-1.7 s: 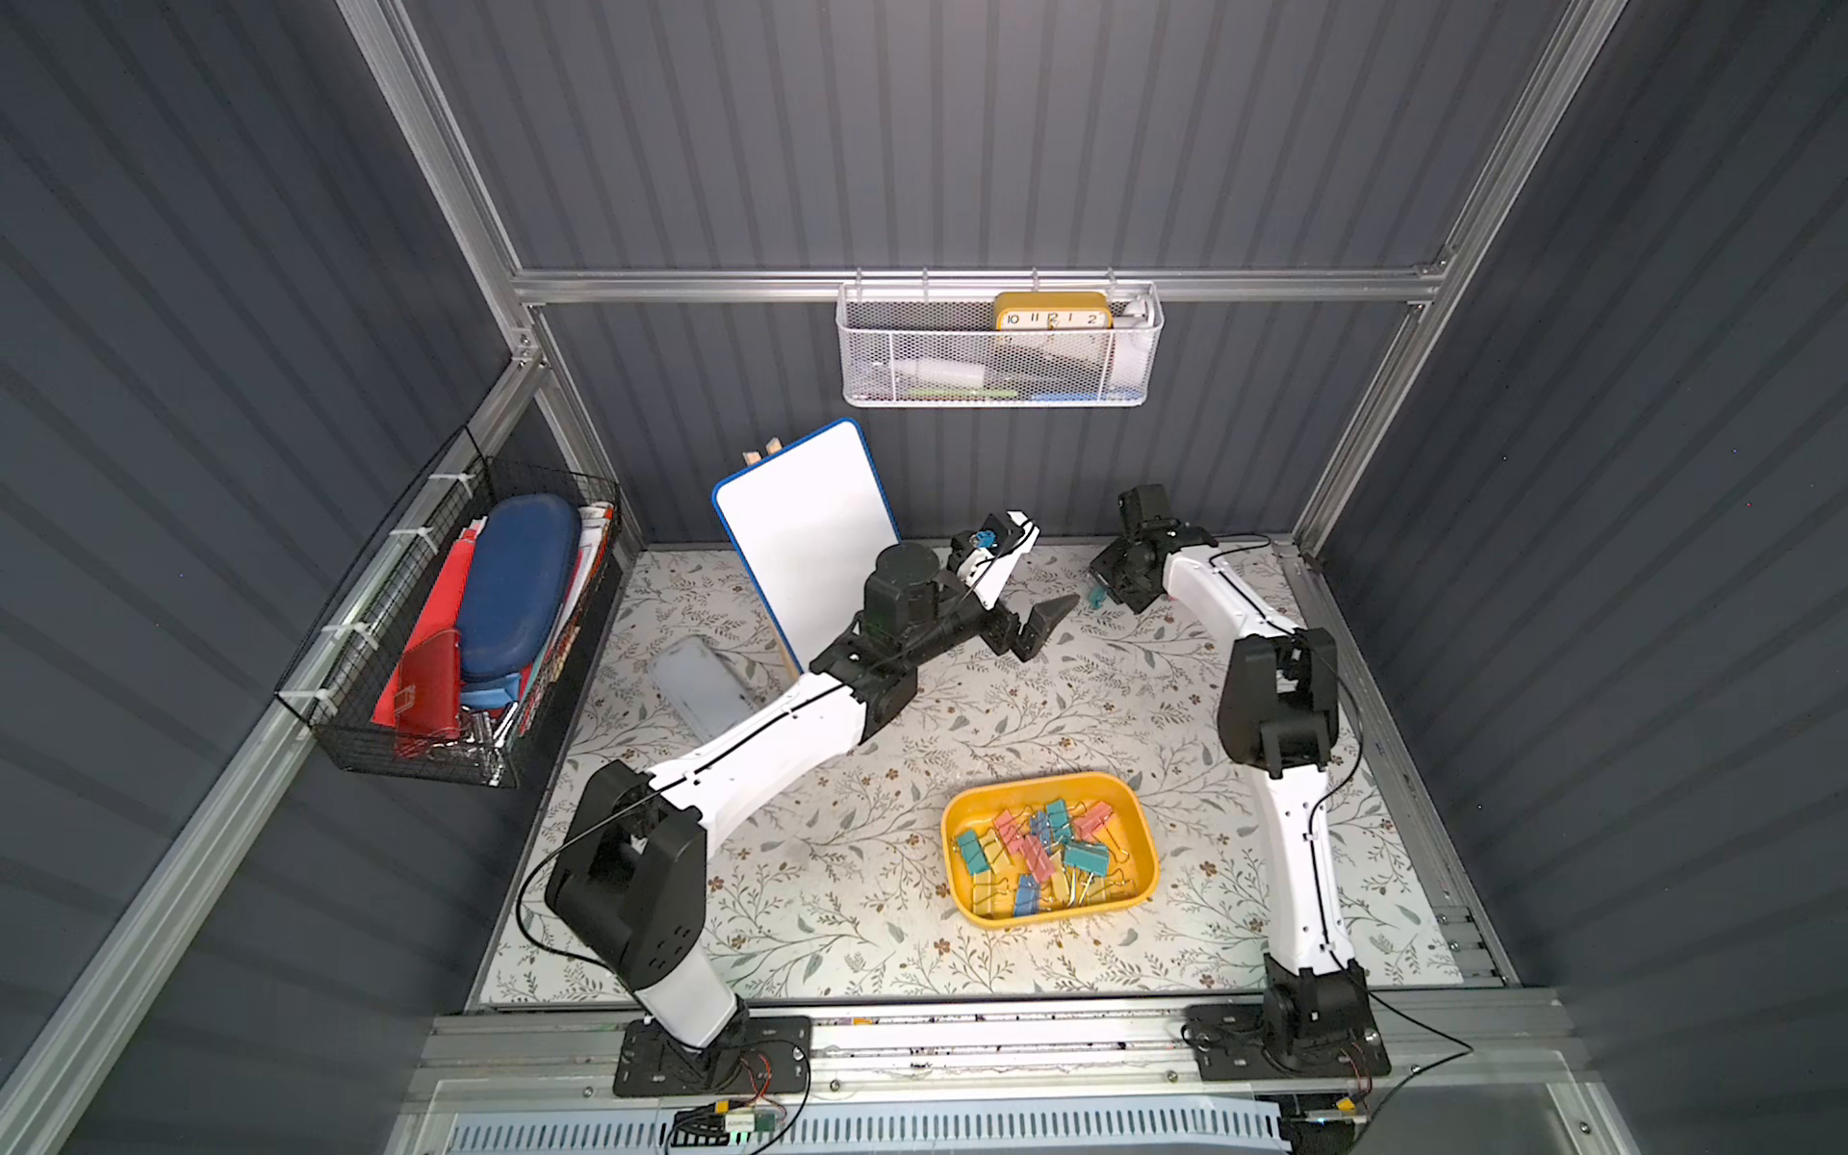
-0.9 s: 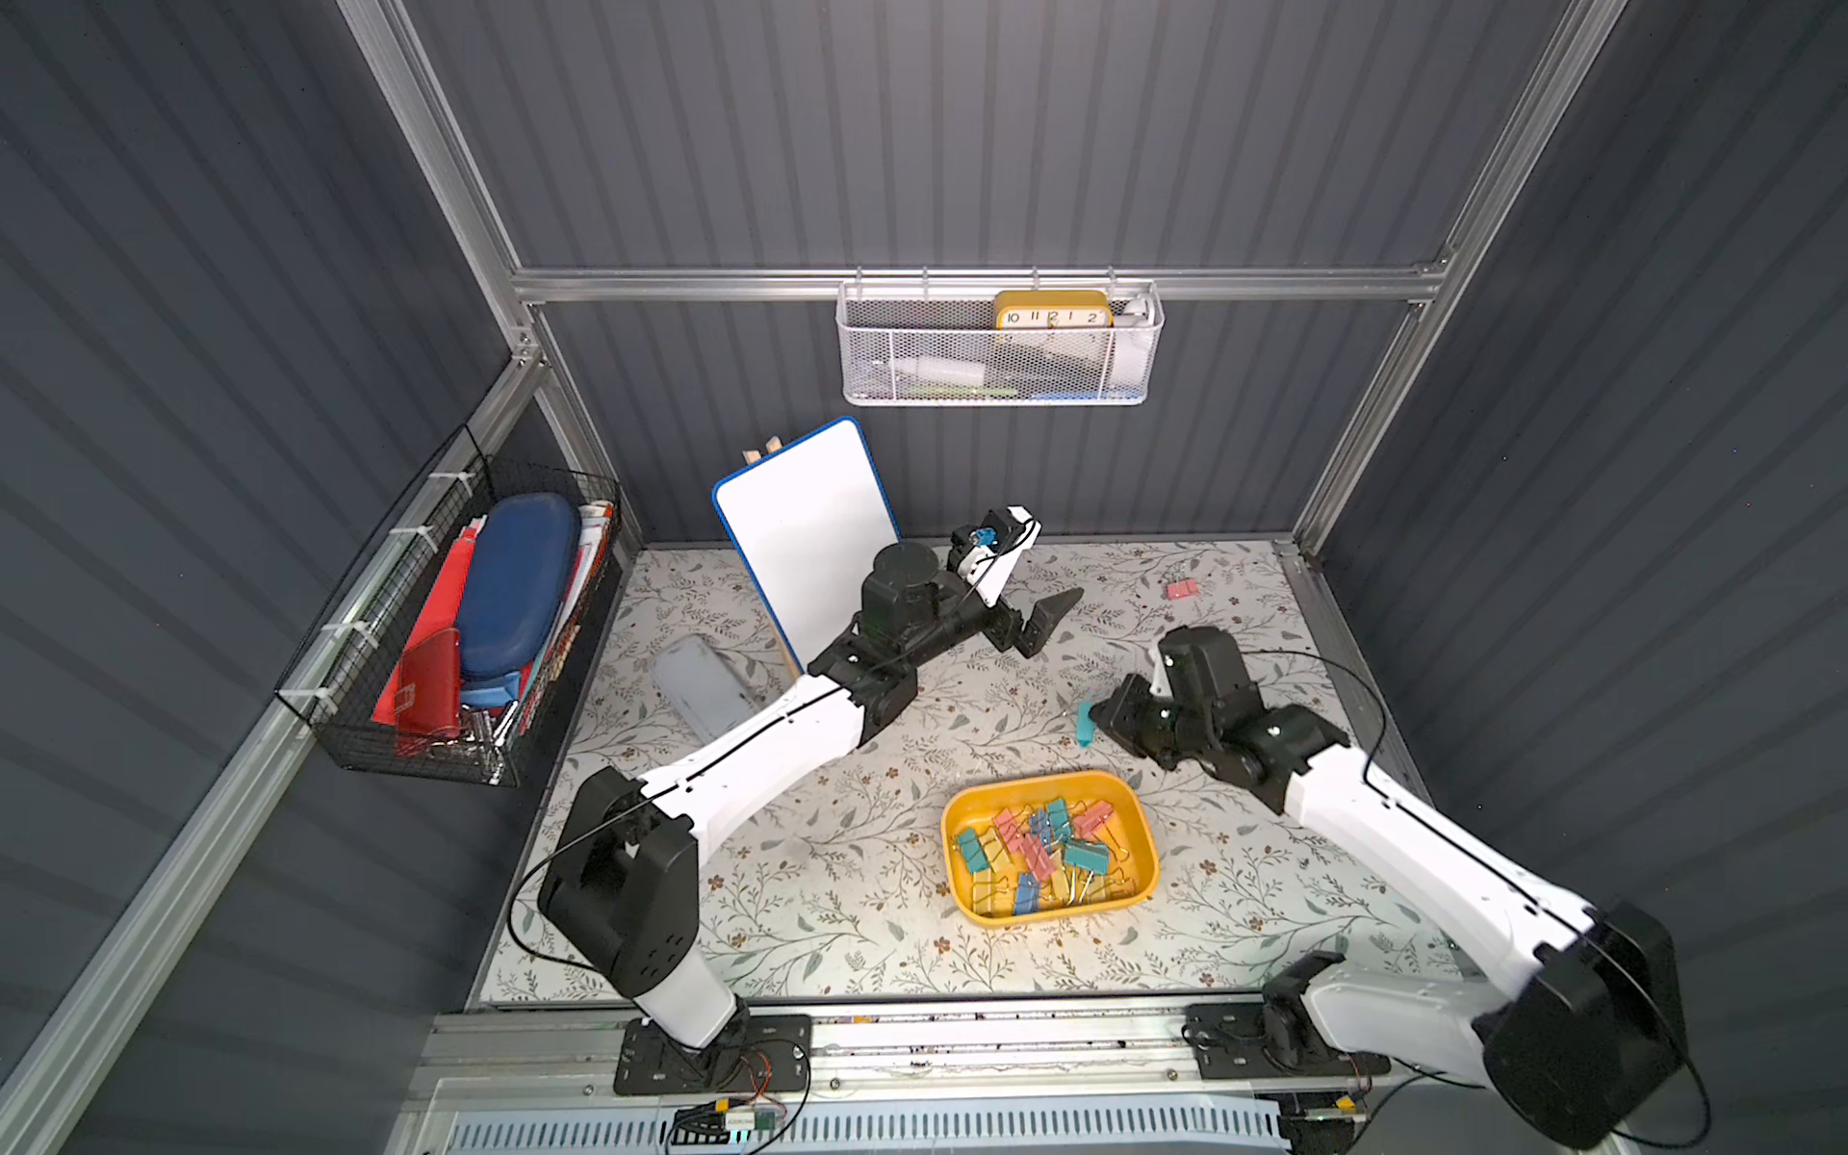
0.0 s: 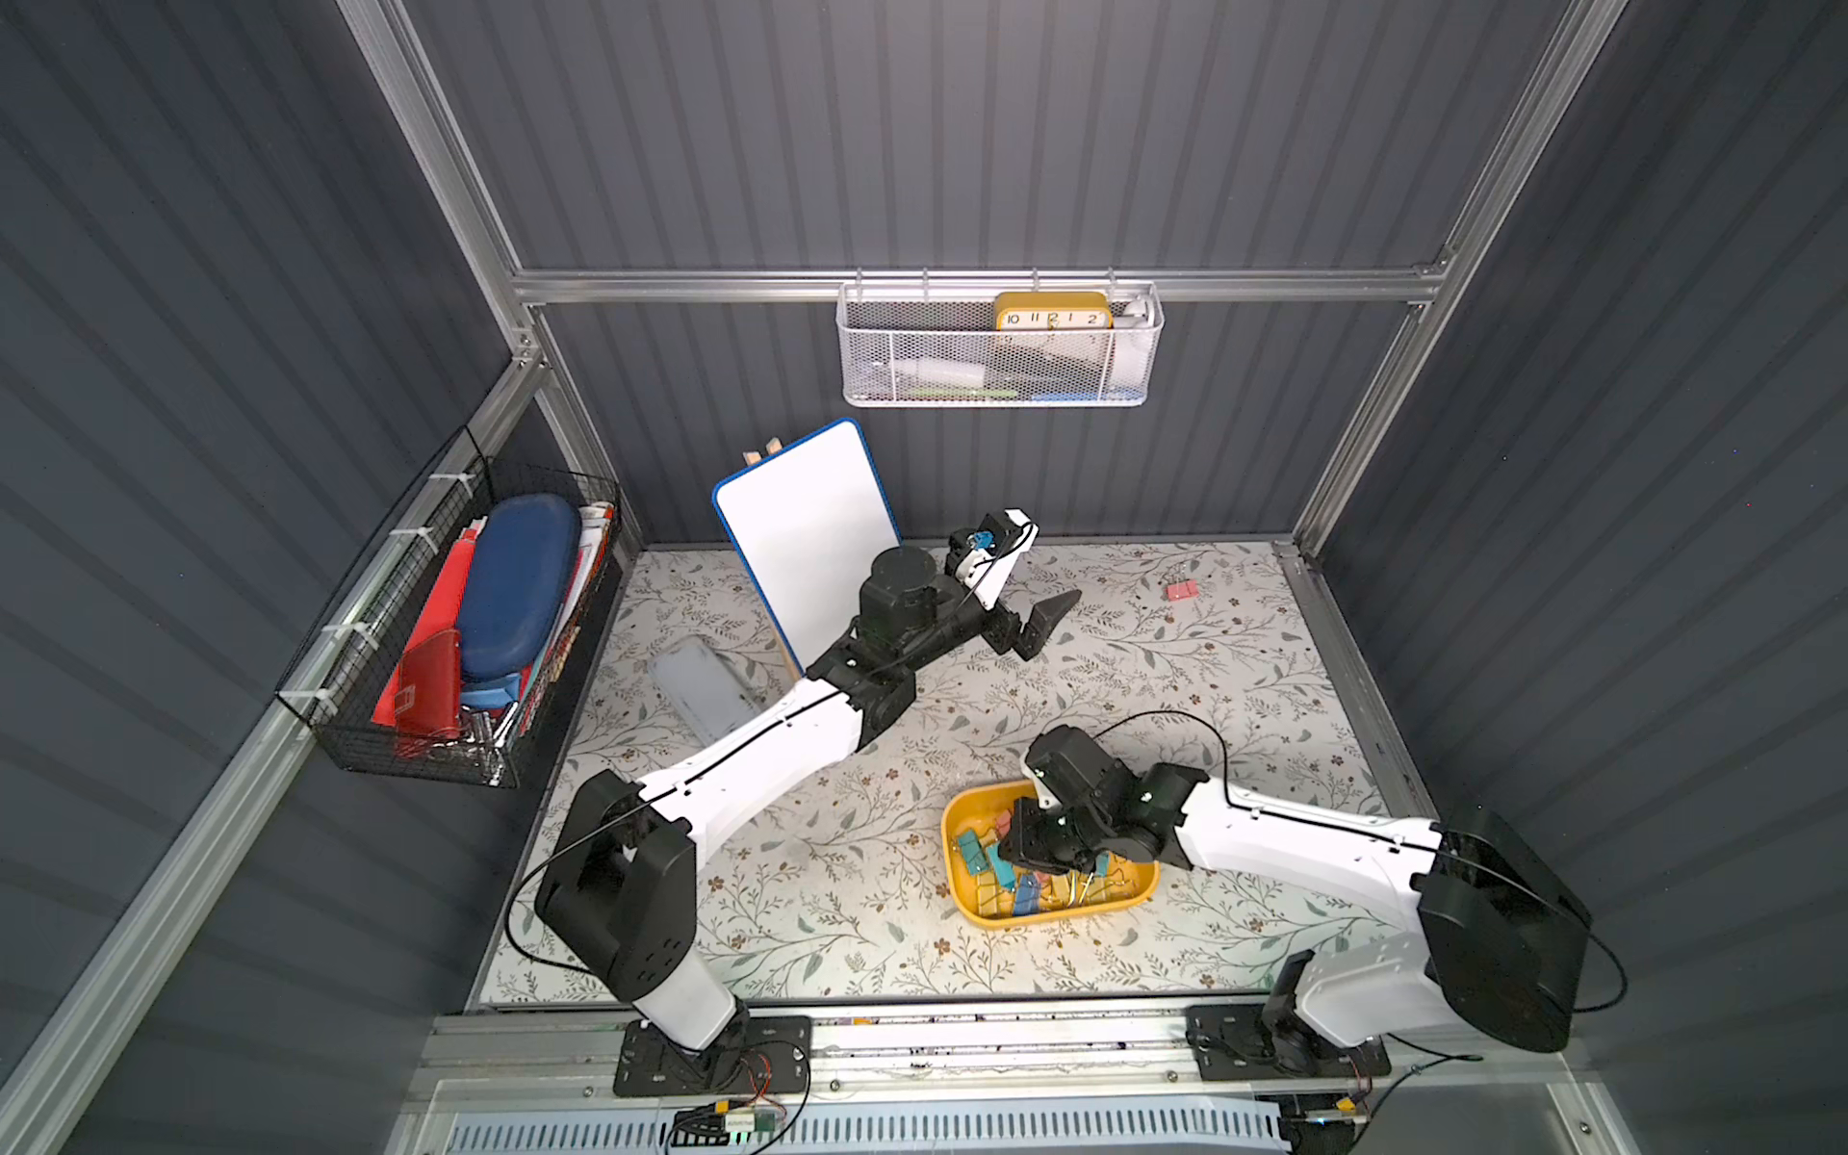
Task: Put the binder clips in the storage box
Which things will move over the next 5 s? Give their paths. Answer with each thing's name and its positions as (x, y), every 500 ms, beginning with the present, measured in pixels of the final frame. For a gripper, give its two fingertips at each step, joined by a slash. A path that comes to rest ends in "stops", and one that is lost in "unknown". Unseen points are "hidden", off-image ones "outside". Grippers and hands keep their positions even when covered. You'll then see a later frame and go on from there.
pink binder clip: (1178, 589) (1178, 589) hidden hidden (1178, 589) (1172, 589) (1161, 592) (1141, 606) stops
right gripper: (1002, 849)/(1016, 866) (1045, 712)/(1064, 733) (1082, 598)/(1101, 619) (1112, 569)/(1132, 589) (1143, 573)/(1163, 593) (1159, 572)/(1178, 595) (1158, 569)/(1175, 598) (1135, 586)/(1155, 612) (1115, 583)/(1146, 606) (1116, 589)/(1146, 604) (1119, 598)/(1150, 610)

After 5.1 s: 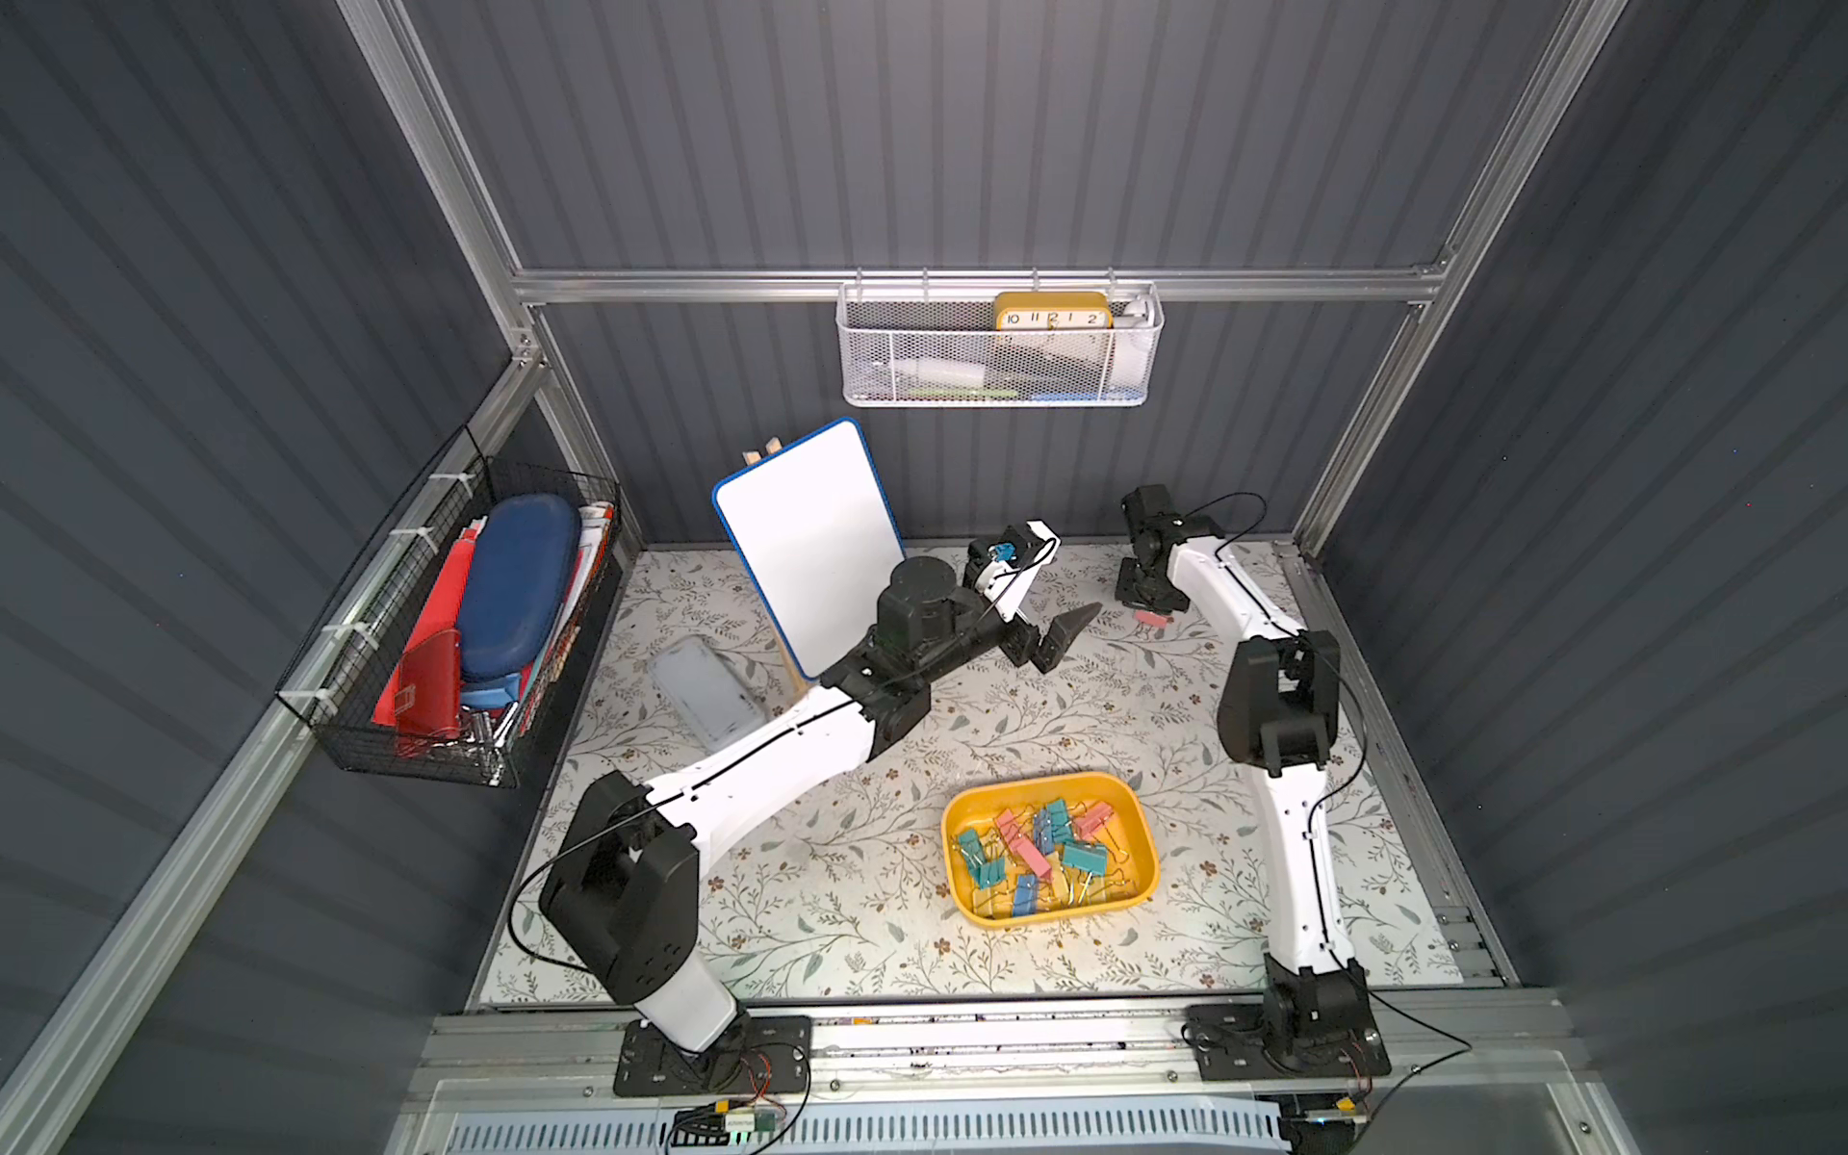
pink binder clip: (1149, 615) (1149, 615) (1144, 615) hidden hidden hidden hidden hidden (1123, 860) stops
left gripper: (1103, 603)/(1042, 526) (1103, 603)/(1042, 526) (1106, 606)/(1045, 526) (1106, 606)/(1045, 526) (1104, 605)/(1045, 526) (1100, 602)/(1041, 526) (1083, 594)/(1016, 524) (1048, 581)/(963, 521) (982, 585)/(868, 548) (814, 605)/(717, 624) (687, 625)/(611, 660)
right gripper: (1120, 601)/(1152, 612) (1141, 601)/(1164, 624) (1135, 601)/(1155, 627) (1132, 601)/(1152, 629) (1132, 596)/(1152, 623) (1122, 616)/(1142, 640) (1085, 735)/(1103, 752) (1096, 834)/(1118, 849) (1110, 835)/(1139, 845) (1175, 722)/(1195, 748) (1211, 730)/(1232, 753)

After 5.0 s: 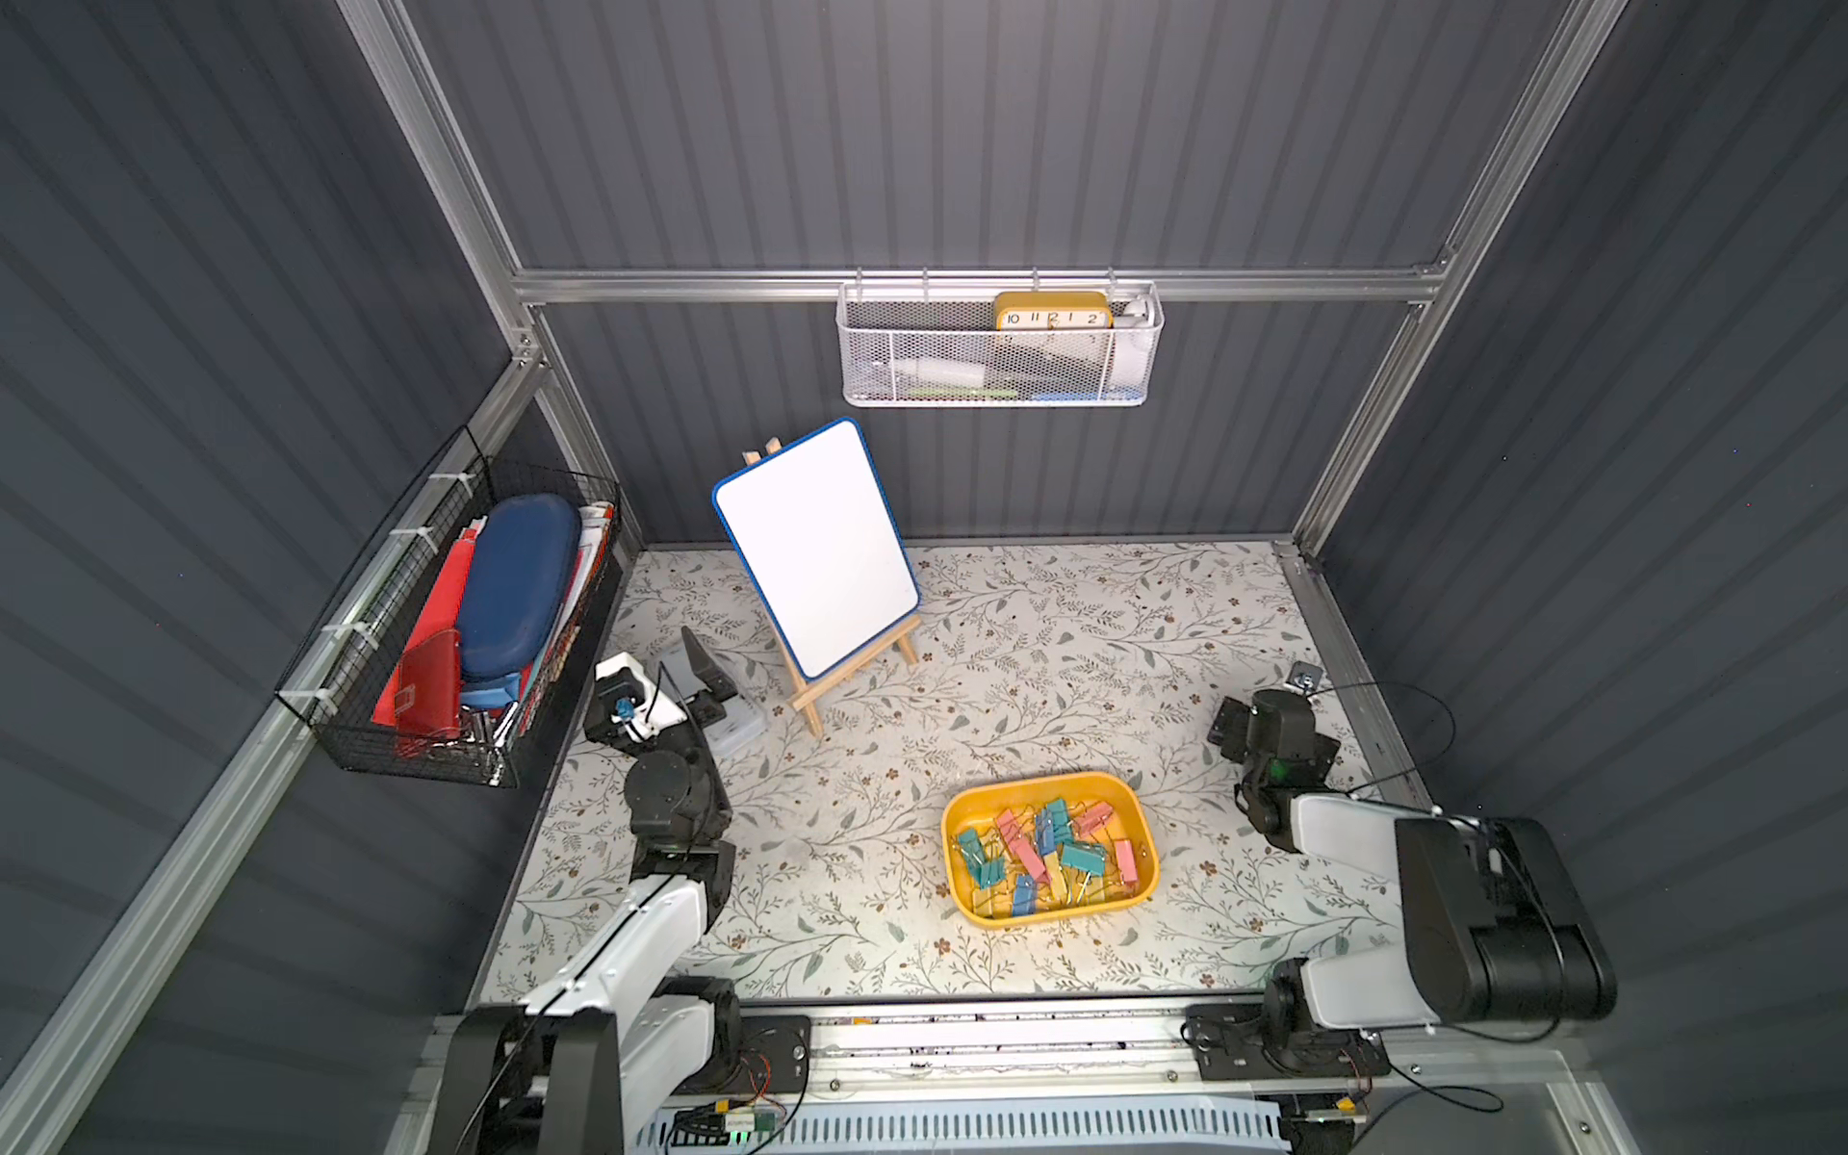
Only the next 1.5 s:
left gripper: (684, 627)/(609, 664) (722, 598)/(641, 609) (733, 612)/(653, 624) (719, 606)/(635, 621)

